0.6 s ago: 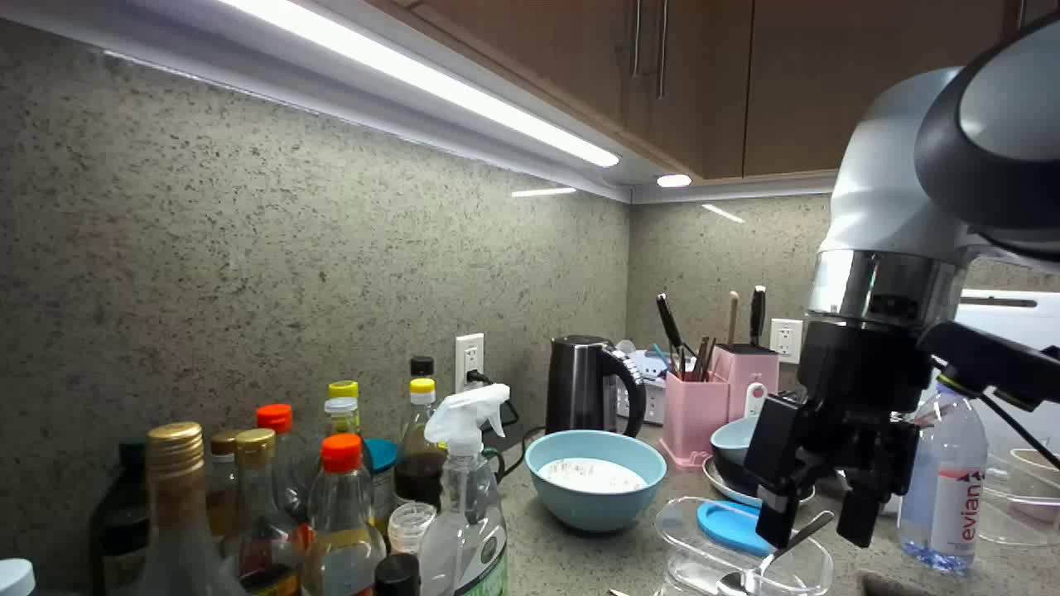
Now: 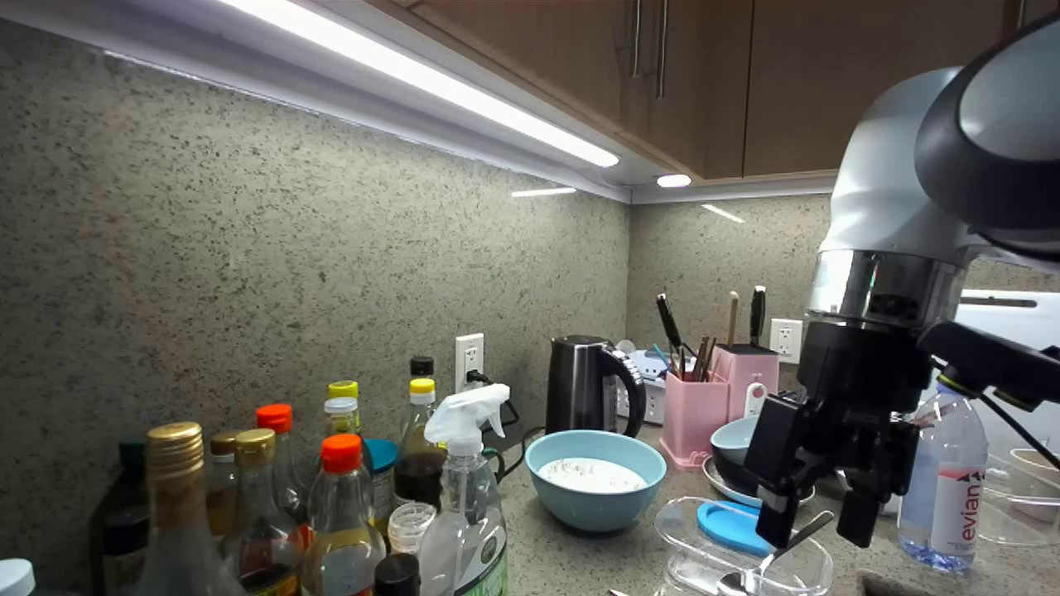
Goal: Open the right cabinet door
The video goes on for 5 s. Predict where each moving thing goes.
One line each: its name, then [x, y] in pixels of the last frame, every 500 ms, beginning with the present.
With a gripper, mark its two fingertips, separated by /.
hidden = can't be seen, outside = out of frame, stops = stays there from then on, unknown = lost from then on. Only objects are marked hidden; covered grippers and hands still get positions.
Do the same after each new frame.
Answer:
gripper: [849, 543]/[773, 544] [835, 406]/[762, 386] [858, 330]/[785, 300] [816, 217]/[750, 178] [802, 161]/[737, 118] [820, 100]/[758, 66] [808, 66]/[748, 29] [777, 27]/outside [755, 14]/outside [738, 19]/outside [718, 25]/outside

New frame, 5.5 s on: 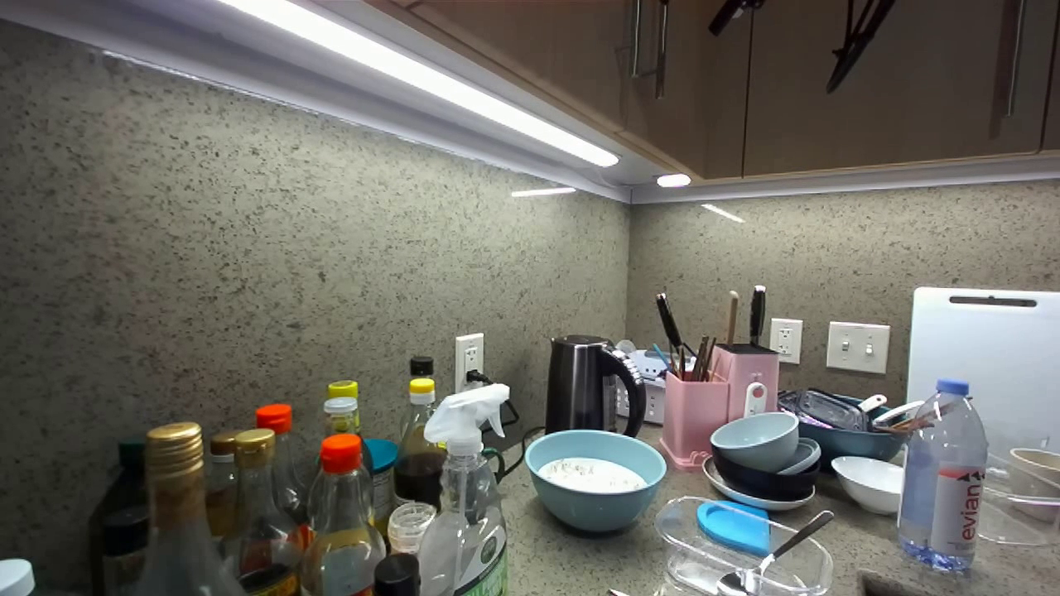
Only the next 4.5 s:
brown cabinet door with metal handle: [664, 73] [664, 73] [664, 73] [665, 73] [665, 73] [667, 73] [688, 73] [709, 72] [731, 72] [752, 71]
gripper: [708, 33]/[661, 5] [685, 53]/[644, 28] [679, 58]/[638, 34] [668, 54]/[639, 36] [658, 49]/[650, 43] [664, 48]/[656, 43] [706, 40]/[697, 35] [719, 38]/[710, 33] [738, 37]/[728, 33] [837, 35]/[826, 31]

